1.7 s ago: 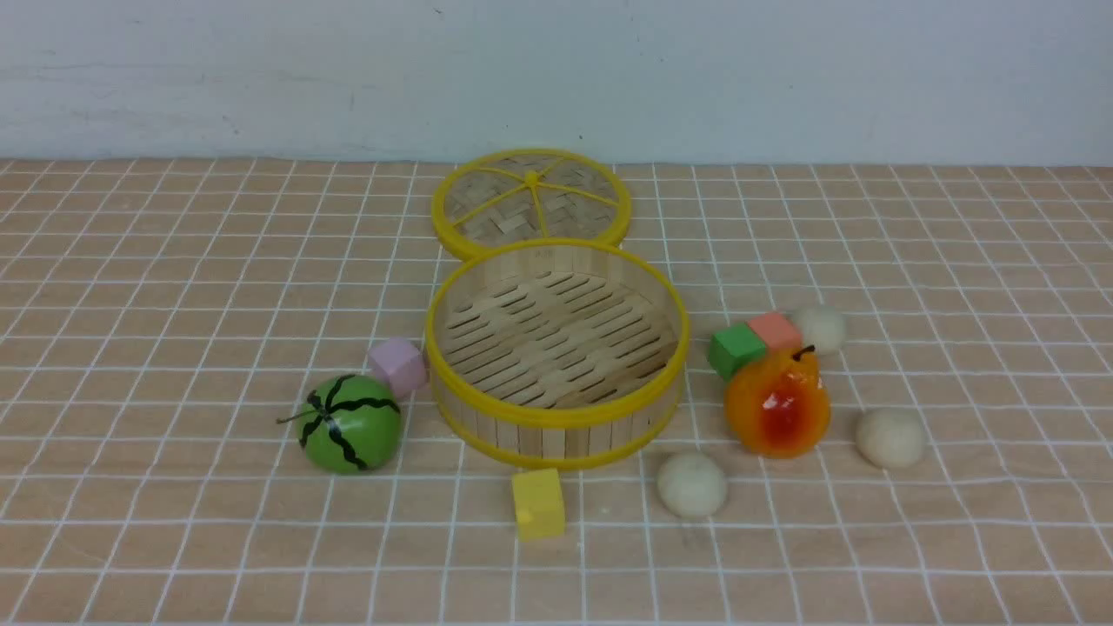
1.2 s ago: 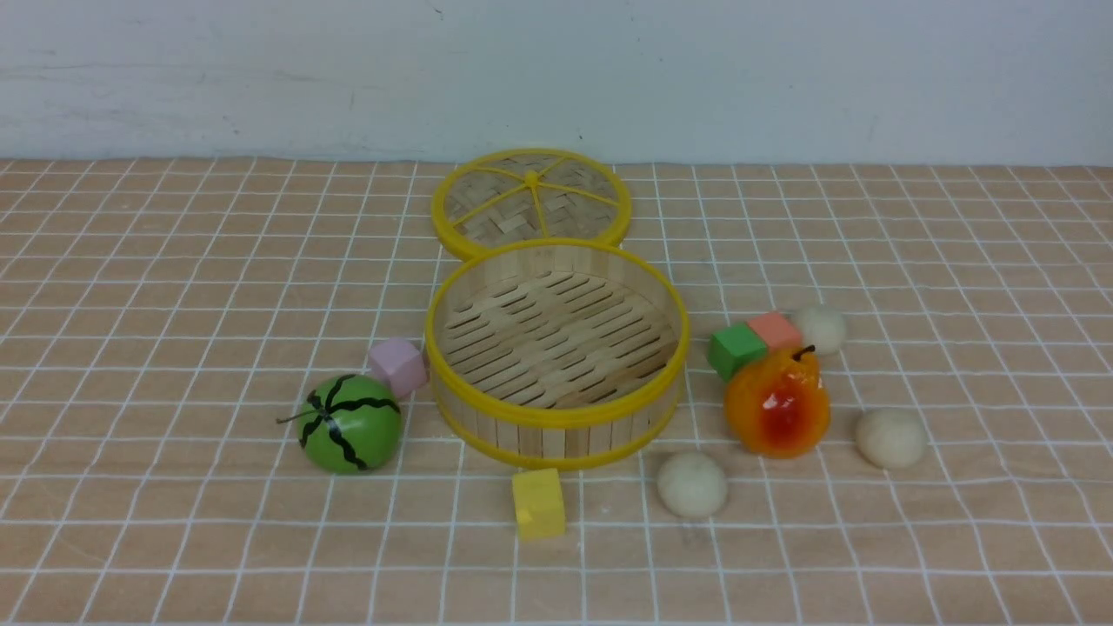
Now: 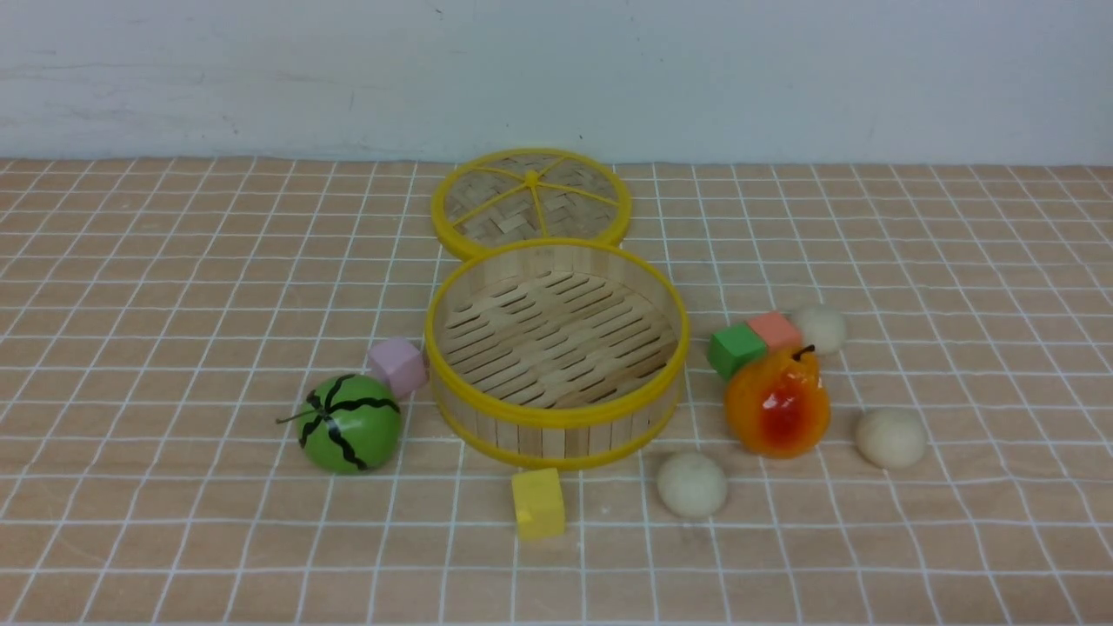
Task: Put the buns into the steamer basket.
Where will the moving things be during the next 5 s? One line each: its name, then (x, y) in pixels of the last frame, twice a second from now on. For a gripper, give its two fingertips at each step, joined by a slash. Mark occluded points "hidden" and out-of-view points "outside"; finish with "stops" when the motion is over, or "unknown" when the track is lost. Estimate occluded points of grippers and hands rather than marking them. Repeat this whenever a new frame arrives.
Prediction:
white bun: (890, 436) (890, 436) (890, 436) (890, 436) (889, 436) (889, 433) (823, 339) (711, 264) (636, 327) (611, 348) (612, 348)
robot's right gripper: outside outside outside (961, 408)/(998, 407) (893, 413)/(926, 413) (885, 425)/(899, 425) (895, 318)/(898, 318) (623, 255)/(625, 254) (595, 337)/(617, 333) (600, 313)/(649, 305) (709, 367)/(764, 351)

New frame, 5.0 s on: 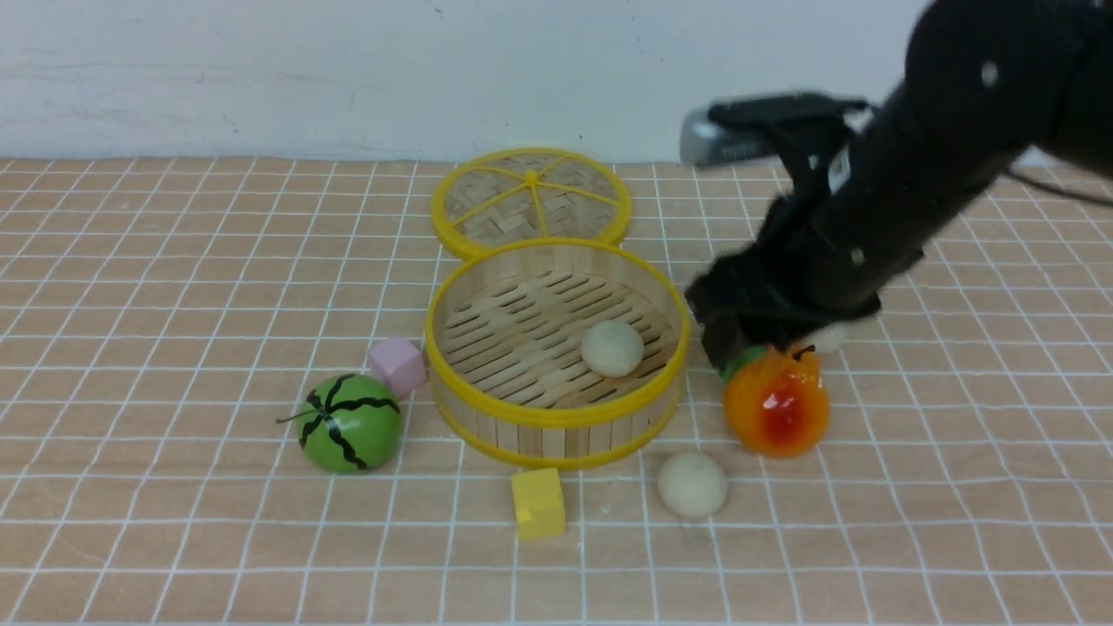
white bun: (692, 483) (693, 485) (693, 486) (650, 405) (554, 314) (506, 360) stops
white bun: (817, 329) hidden hidden hidden (817, 329) (817, 329) (817, 329) (817, 329) (817, 328) (773, 262) (621, 283)
salmon-orange cube: hidden hidden hidden hidden (774, 337) (774, 337) (774, 337) (774, 337) (774, 337) (762, 321) (758, 314)
robot's right gripper: (703, 345)/(759, 330) (696, 451)/(731, 443) (676, 481)/(707, 477) (690, 444)/(692, 444) (514, 287)/(516, 287) (500, 350)/(521, 344) (581, 223)/(630, 208) (790, 239)/(832, 238) (810, 302)/(842, 300) (794, 249)/(796, 250) (565, 248)/(566, 248)

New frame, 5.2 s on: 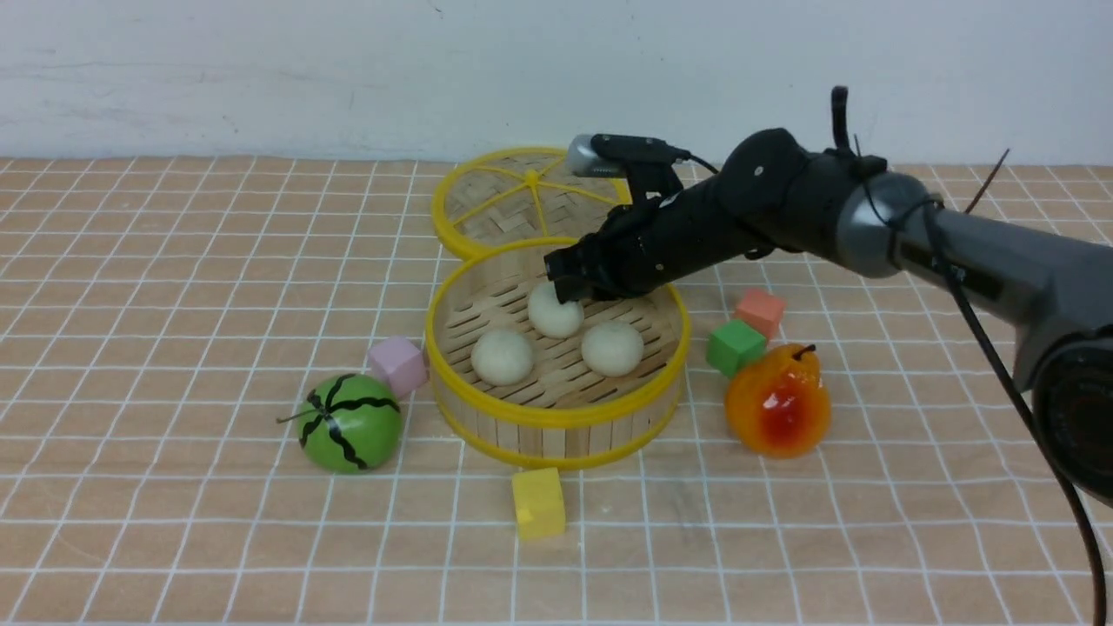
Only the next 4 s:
robot's right gripper: (561, 287)/(565, 287) (605, 201)/(651, 194) (1059, 115)/(1063, 115) outside outside outside outside stops

